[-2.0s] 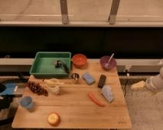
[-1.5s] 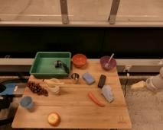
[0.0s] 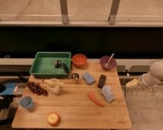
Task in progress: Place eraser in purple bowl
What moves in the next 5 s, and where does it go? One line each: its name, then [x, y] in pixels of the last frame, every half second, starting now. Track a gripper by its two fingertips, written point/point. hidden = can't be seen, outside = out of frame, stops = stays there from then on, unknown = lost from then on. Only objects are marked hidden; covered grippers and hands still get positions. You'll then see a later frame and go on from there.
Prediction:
robot's right gripper: [130, 86]/[147, 91] [115, 84]/[132, 85] [107, 84]/[121, 83] [104, 83]/[118, 82] [106, 83]/[119, 84] [101, 79]/[114, 80] [98, 78]/[110, 78] [96, 78]/[108, 79] [99, 80]/[105, 80] [99, 81]/[103, 81] [100, 81]/[102, 81]

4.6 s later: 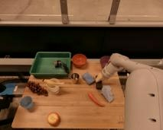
black rectangular eraser: [99, 82] [99, 82] [107, 74] [109, 68] [110, 63] [111, 62] [111, 62] [111, 62] [110, 62] [109, 62] [109, 62]
robot's right gripper: [100, 81]/[102, 81] [101, 80]/[103, 80] [110, 73]/[111, 74] [112, 68]/[114, 69] [113, 62]/[115, 62] [113, 61]/[115, 62] [113, 61]/[115, 62] [114, 61]/[115, 62] [112, 61]/[114, 61] [111, 61]/[113, 62] [110, 59]/[114, 62]

